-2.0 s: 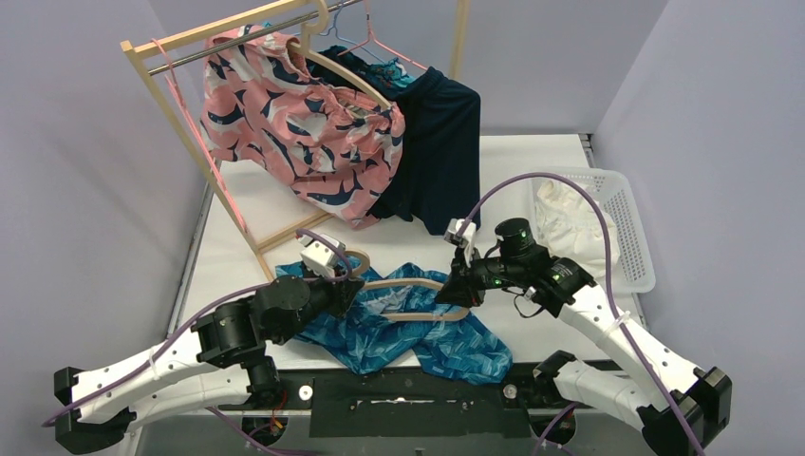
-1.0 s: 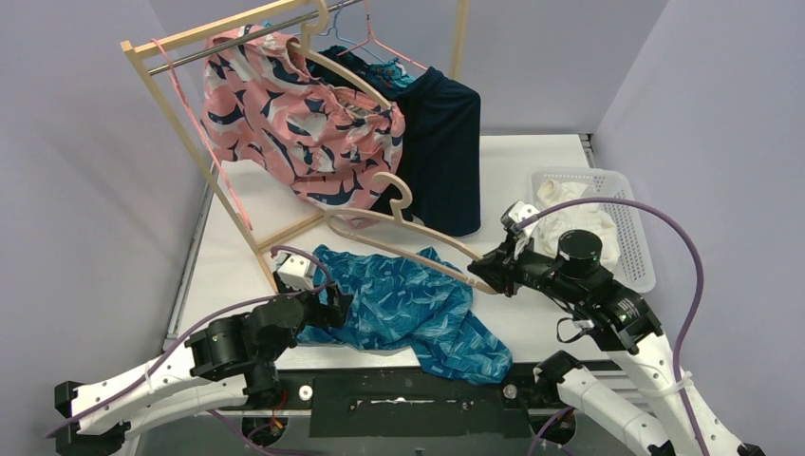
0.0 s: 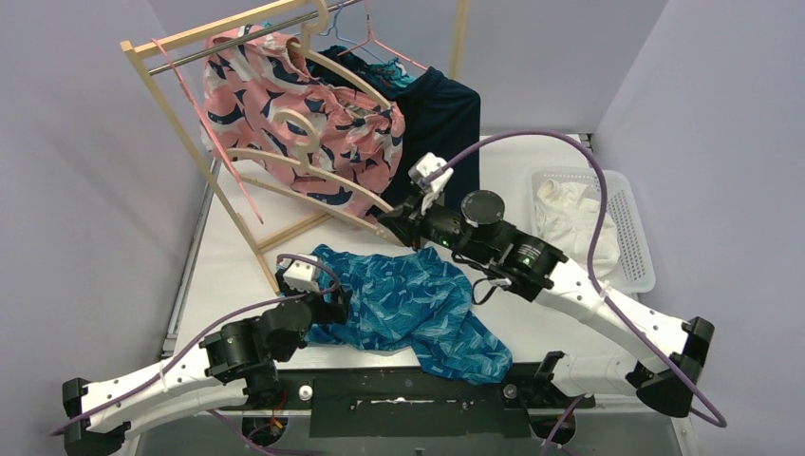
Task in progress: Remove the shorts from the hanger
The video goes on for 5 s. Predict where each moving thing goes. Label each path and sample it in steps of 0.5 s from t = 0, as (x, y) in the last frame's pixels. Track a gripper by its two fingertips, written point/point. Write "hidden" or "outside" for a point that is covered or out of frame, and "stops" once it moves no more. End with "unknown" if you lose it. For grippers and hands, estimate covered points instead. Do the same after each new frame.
light wooden hanger: (308, 179) (274, 132) (247, 104) (231, 107) (228, 105) (230, 102) (241, 93) (234, 96) (232, 99) (240, 91) (239, 84)
thin pink hanger: (209, 137) (207, 137) (207, 135) (208, 131) (220, 123) (218, 122) (208, 123) stops
robot's right gripper: (382, 213)/(383, 212) (348, 160)/(349, 159) (304, 135)/(305, 134) (295, 150)/(296, 149) (293, 143)/(294, 142) (294, 144)/(296, 143) (307, 130)/(309, 130) (298, 136)/(300, 135) (288, 143)/(289, 143) (292, 138)/(293, 138) (289, 130)/(291, 130)

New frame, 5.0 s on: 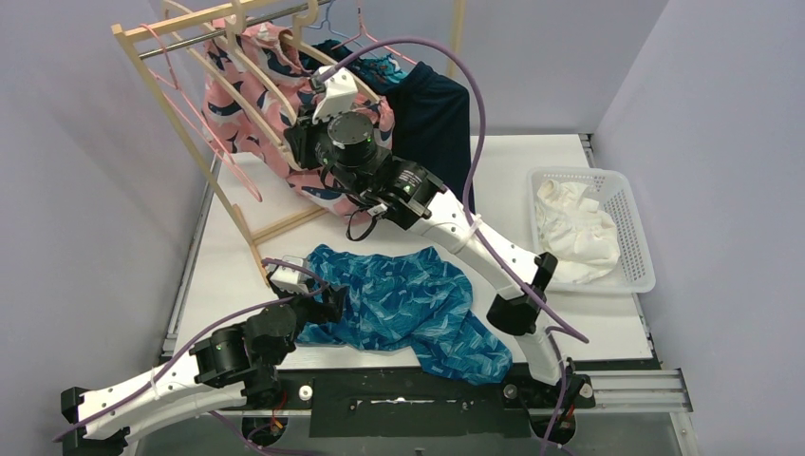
light wooden hanger: (239, 83) (235, 82) (242, 84) (258, 98) (279, 124) (307, 160) (315, 179) (316, 177) (318, 175) (320, 177) (310, 172)
robot's left gripper: (316, 277)/(344, 284) (315, 277)/(344, 284) (318, 277)/(343, 283) (337, 243)/(357, 245) (321, 234)/(335, 228) (332, 221)/(344, 210) (345, 232)/(353, 221) (343, 237)/(352, 223) (347, 220)/(347, 219) (349, 221)/(349, 219) (342, 225)/(344, 219)
robot's right gripper: (289, 131)/(291, 131) (288, 138)/(292, 137) (287, 144)/(288, 143) (290, 145)/(292, 145) (334, 176)/(336, 175) (368, 214)/(370, 213) (363, 238)/(364, 237) (368, 231)/(370, 230) (365, 235)/(367, 234) (376, 252)/(391, 243) (373, 249)/(374, 248)

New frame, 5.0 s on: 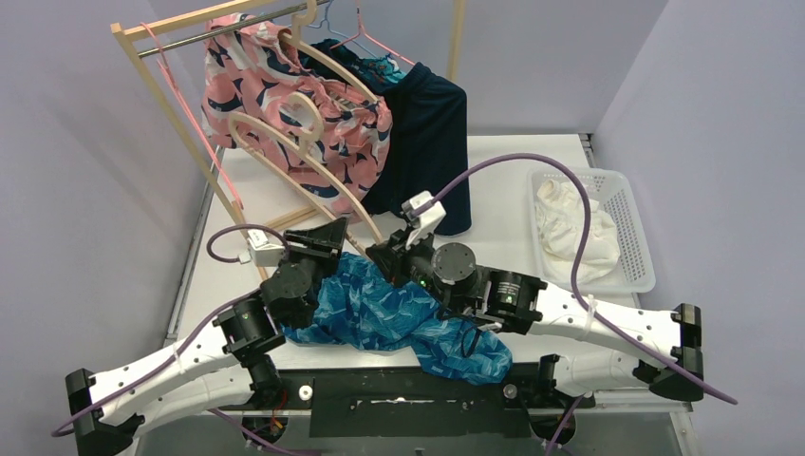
light wooden hanger: (308, 171) (286, 126) (262, 91) (246, 94) (236, 96) stops
robot's left gripper: (341, 228)/(344, 219) (331, 255)/(339, 246) (349, 271)/(367, 267) (354, 275)/(373, 273) (340, 277)/(362, 277) stops
robot's right gripper: (370, 246)/(372, 245) (351, 192)/(353, 191) (319, 151)/(321, 150) (304, 147)/(306, 146) (307, 145)/(309, 144) (303, 147)/(305, 147) (298, 154)/(300, 154) (297, 153)/(300, 152) (293, 156)/(300, 155) (291, 153)/(298, 152) (287, 158)/(302, 156)

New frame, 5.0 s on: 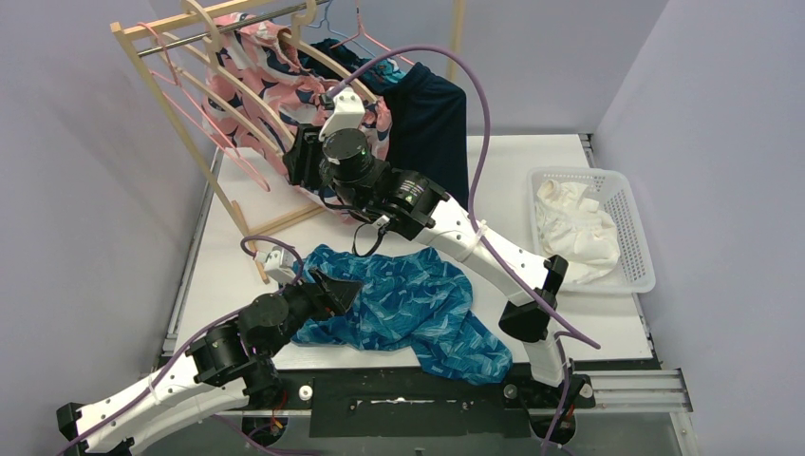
light wooden hanger: (231, 92) (235, 94) (245, 92) (246, 89) (247, 86) (247, 84) (247, 83) (248, 81) (250, 82) stops
thin pink hanger: (205, 117) (203, 115) (199, 113) (196, 112) (193, 111) stops
robot's left gripper: (340, 283)/(360, 281) (340, 283)/(360, 282) (340, 283)/(360, 282) (343, 285)/(364, 284) (343, 286)/(363, 284) (343, 285)/(363, 284) (342, 285)/(362, 284) (342, 286)/(362, 285) (344, 288)/(365, 287) (334, 244)/(352, 238) (295, 187)/(306, 174)
robot's right gripper: (287, 158)/(302, 156) (289, 158)/(290, 158) (301, 150)/(303, 150) (306, 147)/(308, 147) (299, 145)/(307, 144) (293, 151)/(308, 150) (293, 164)/(295, 164) (299, 145)/(301, 145) (304, 153)/(305, 153) (307, 153)/(308, 153) (311, 152)/(312, 152)

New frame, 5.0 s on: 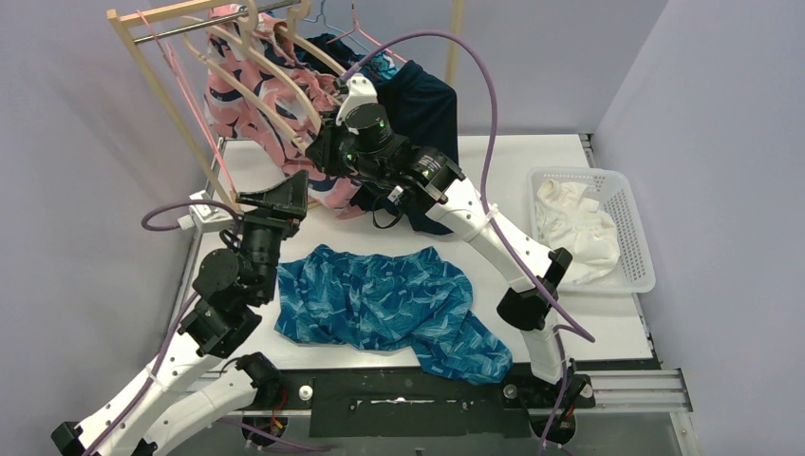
light wooden hanger: (254, 84) (257, 83) (255, 83) (250, 83) (244, 82) (238, 80) (233, 78) stops
robot's left gripper: (295, 184)/(305, 171) (291, 165)/(298, 147) (294, 159)/(299, 140) (309, 143)/(310, 139) (303, 142)/(304, 139) (296, 133)/(296, 130) (300, 122)/(299, 120) (293, 123)/(293, 120) (296, 131)/(295, 128) stops
robot's right gripper: (311, 152)/(313, 152) (315, 153)/(317, 152) (315, 154)/(316, 153) (315, 157)/(316, 156) (312, 161)/(320, 159) (315, 171)/(335, 163) (326, 172)/(347, 164) (327, 173)/(348, 165) (325, 173)/(345, 165) (298, 138)/(313, 131) (304, 138)/(305, 138)

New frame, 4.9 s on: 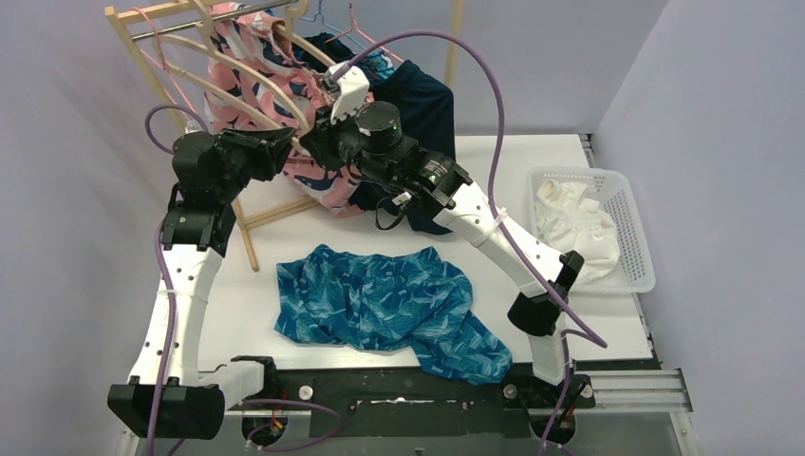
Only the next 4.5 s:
blue patterned shorts: (398, 311) (398, 311) (398, 311) (398, 311) (398, 311) (398, 311) (398, 311) (397, 309) (408, 308) (444, 301)
light wooden hanger: (231, 78) (226, 78) (224, 80) (215, 82) (210, 84) (206, 87) stops
thin pink hanger: (191, 98) (191, 98) (198, 96) (192, 101) (196, 101) (193, 105) (186, 110) stops
robot's left gripper: (294, 135)/(294, 132) (293, 141)/(292, 124) (290, 146)/(289, 128) (289, 160)/(287, 139) (274, 181)/(281, 165) (293, 252)/(311, 252) (301, 278)/(319, 275) (303, 283)/(320, 282) (291, 301)/(311, 294) (308, 314)/(328, 310)
robot's right gripper: (305, 139)/(305, 138) (304, 134)/(306, 133) (300, 128)/(306, 127) (294, 148)/(314, 143) (335, 161)/(361, 153) (370, 279)/(392, 261) (376, 290)/(399, 265) (369, 300)/(383, 272) (391, 287)/(392, 287) (442, 238)/(443, 238)

